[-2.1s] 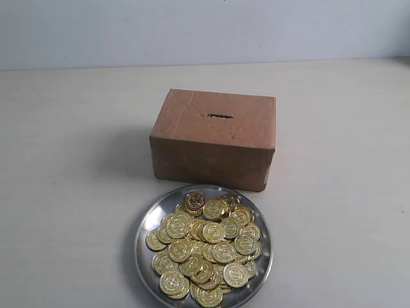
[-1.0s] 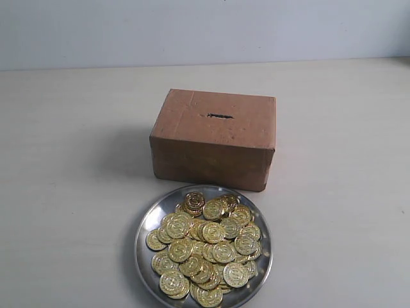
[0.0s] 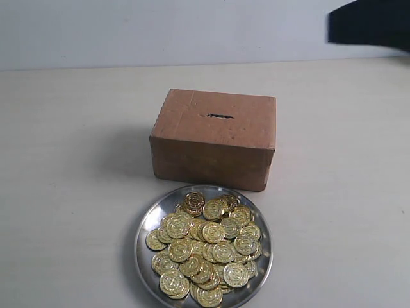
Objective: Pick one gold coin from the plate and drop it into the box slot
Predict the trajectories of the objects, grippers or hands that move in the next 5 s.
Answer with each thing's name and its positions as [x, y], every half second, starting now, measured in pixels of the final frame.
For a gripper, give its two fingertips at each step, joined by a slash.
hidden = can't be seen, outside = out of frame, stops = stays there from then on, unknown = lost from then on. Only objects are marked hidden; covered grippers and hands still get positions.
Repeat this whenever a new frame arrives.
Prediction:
robot's right gripper: [331, 31]/[331, 31] [197, 147]/[197, 147] [152, 196]/[162, 185] [160, 237]/[188, 207] [160, 245]/[187, 218] [160, 244]/[185, 220] [160, 244]/[185, 220] [160, 244]/[185, 220] [162, 249]/[186, 224] stops

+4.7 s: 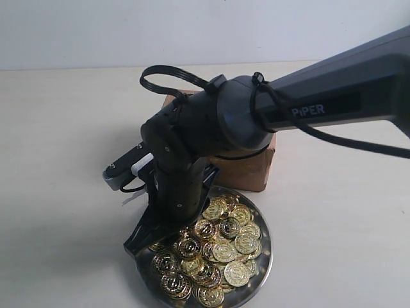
robot's right gripper: [162, 247]/[183, 225] [164, 245]/[182, 226] [162, 237]/[180, 217] [172, 285]/[182, 253] outside outside outside outside outside outside outside/[84, 254]

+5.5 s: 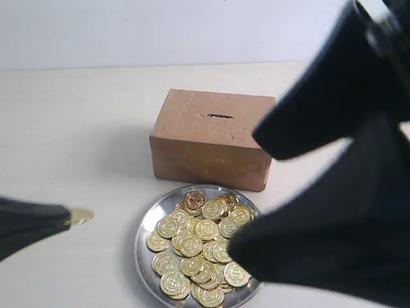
gold coin: [78, 216] [141, 172] [204, 129] [225, 111] [218, 110] [216, 115] hidden hidden hidden hidden hidden
robot's left gripper: [58, 232]/[58, 235] [217, 106]/[216, 108] [230, 101]/[230, 103] [221, 110]/[221, 111] [219, 111]/[219, 112] [216, 115]/[215, 117] [218, 117]/[215, 126] [214, 101]/[211, 110] outside outside [0, 176]/[1, 177]
robot's right gripper: [237, 254]/[261, 147] outside outside outside outside outside outside outside outside outside outside

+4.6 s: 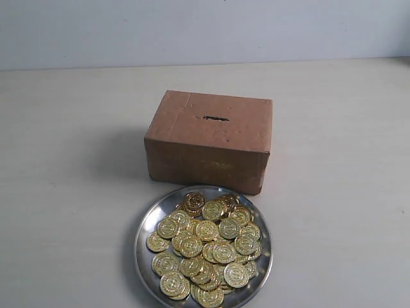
robot's left gripper: outside [9, 193]/[9, 193] [14, 203]/[15, 204] [14, 204]/[15, 204] outside outside outside stops
robot's right gripper: outside outside [360, 227]/[360, 227] [362, 228]/[362, 227] [377, 213]/[377, 213] outside outside outside outside outside outside

